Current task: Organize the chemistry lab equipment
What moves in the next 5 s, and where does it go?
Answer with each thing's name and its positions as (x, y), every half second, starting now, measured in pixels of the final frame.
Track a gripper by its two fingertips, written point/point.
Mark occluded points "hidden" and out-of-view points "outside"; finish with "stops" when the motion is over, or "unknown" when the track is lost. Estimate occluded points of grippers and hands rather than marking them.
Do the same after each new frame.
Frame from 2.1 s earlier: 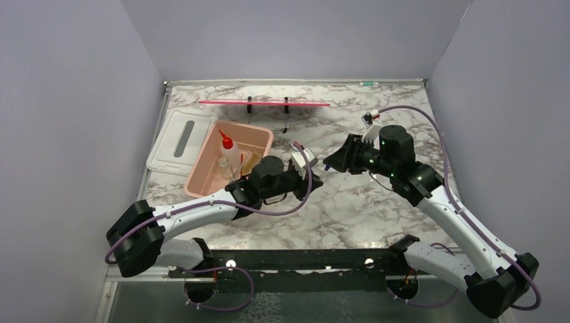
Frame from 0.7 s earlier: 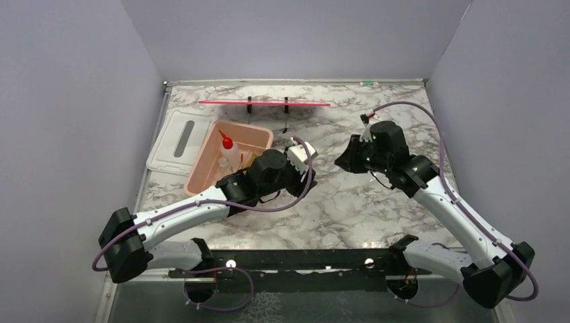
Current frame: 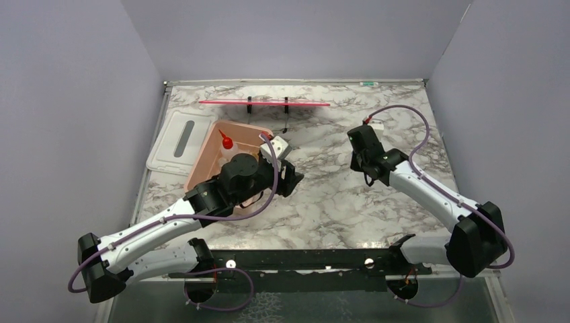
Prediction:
robot's right gripper: (357, 161)/(359, 162) (360, 157)/(362, 158) (358, 157)/(361, 157) (358, 157)/(361, 158) (358, 163)/(360, 164) (354, 165)/(359, 166) (353, 163)/(362, 164) (361, 157)/(366, 158) (359, 158)/(363, 159) (359, 163)/(363, 164) (360, 152)/(369, 154)

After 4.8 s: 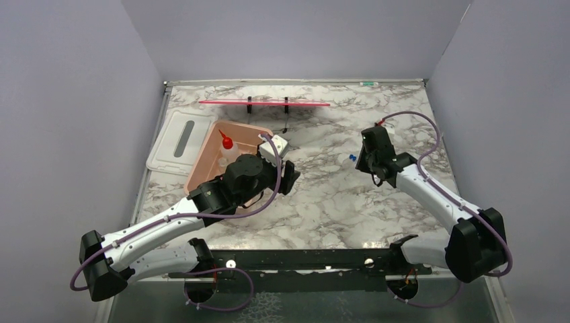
pink plastic bin: (230, 165) (230, 165) (231, 165) (235, 167) (240, 168) (255, 172) stops
white bin lid: (182, 141) (182, 141) (182, 141) (183, 141) (183, 141) (183, 141) (184, 141) (184, 141) (182, 153) (185, 157) (175, 161)
robot's left gripper: (284, 162)/(299, 172) (253, 140)/(270, 143) (186, 131)/(197, 127) (181, 147)/(190, 141) (205, 155)/(210, 149) (228, 157)/(234, 150) (197, 143)/(213, 134) (198, 157)/(210, 151) (206, 159)/(210, 157) (210, 163)/(213, 161) (198, 156)/(200, 155)
robot's right gripper: (359, 163)/(365, 164) (360, 151)/(368, 153) (352, 166)/(357, 167) (348, 168)/(353, 169) (347, 168)/(352, 169) stops

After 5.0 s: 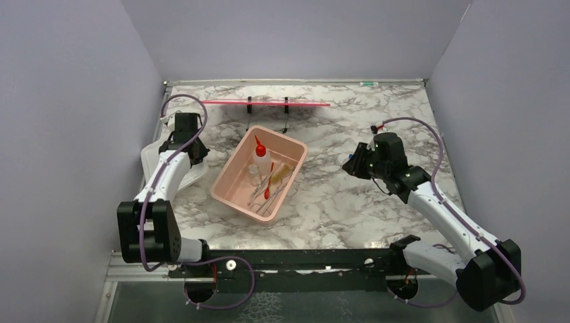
white bin lid: (175, 161) (174, 160) (183, 157) (196, 165) (195, 188) (194, 189) (193, 189) (194, 191) (195, 194) (188, 195) (175, 183)
robot's left gripper: (197, 156)/(199, 154) (192, 154)/(194, 153) (205, 151)/(207, 149) (218, 160)/(220, 159) (221, 161)/(221, 161) (202, 165)/(211, 159) (209, 183)/(219, 178) (213, 181)/(214, 181) (211, 180)/(215, 179) (212, 179)/(213, 179) (201, 162)/(202, 162)
robot's right gripper: (344, 166)/(348, 167) (337, 167)/(341, 168) (317, 159)/(321, 160) (278, 168)/(284, 168) (231, 173)/(242, 174) (244, 172)/(253, 173) (249, 164)/(259, 164) (250, 161)/(259, 161) stops

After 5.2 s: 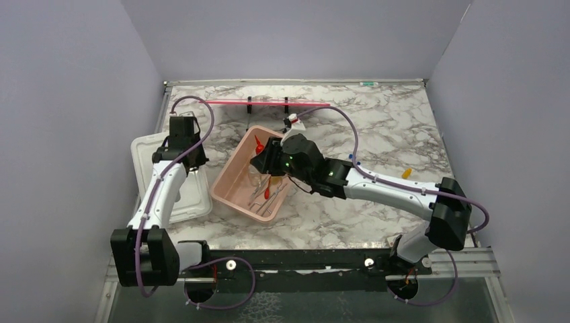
white bin lid: (171, 177) (154, 153) (185, 155) (216, 162) (237, 173) (250, 174) (258, 172) stops
robot's left gripper: (198, 159)/(200, 159) (184, 137)/(185, 136) (211, 138)/(212, 138) (241, 150)/(242, 150) (269, 165)/(270, 165) (290, 166)/(291, 166) (294, 171)/(296, 171) (290, 161)/(305, 166) (241, 160)/(263, 161) (249, 163)/(268, 166) (256, 164)/(273, 168)
robot's right gripper: (252, 161)/(260, 161) (250, 161)/(259, 161) (274, 143)/(283, 144) (305, 141)/(314, 144) (307, 153)/(315, 156) (313, 156)/(321, 159) (316, 157)/(324, 161) (315, 154)/(325, 158) (288, 162)/(303, 163) (291, 161)/(302, 163) (294, 162)/(302, 164)

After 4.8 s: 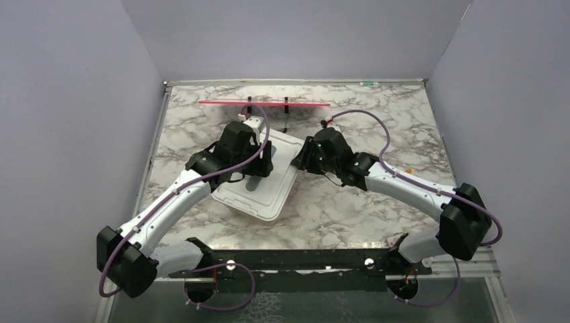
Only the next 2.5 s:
robot's left gripper: (255, 164)/(273, 168) (257, 160)/(271, 163) (255, 153)/(270, 154) (221, 144)/(250, 144) (163, 151)/(197, 144) (150, 154)/(186, 146)
robot's right gripper: (294, 162)/(302, 164) (291, 161)/(299, 163) (286, 153)/(297, 154) (317, 141)/(335, 142) (391, 145)/(417, 153) (403, 148)/(430, 157)

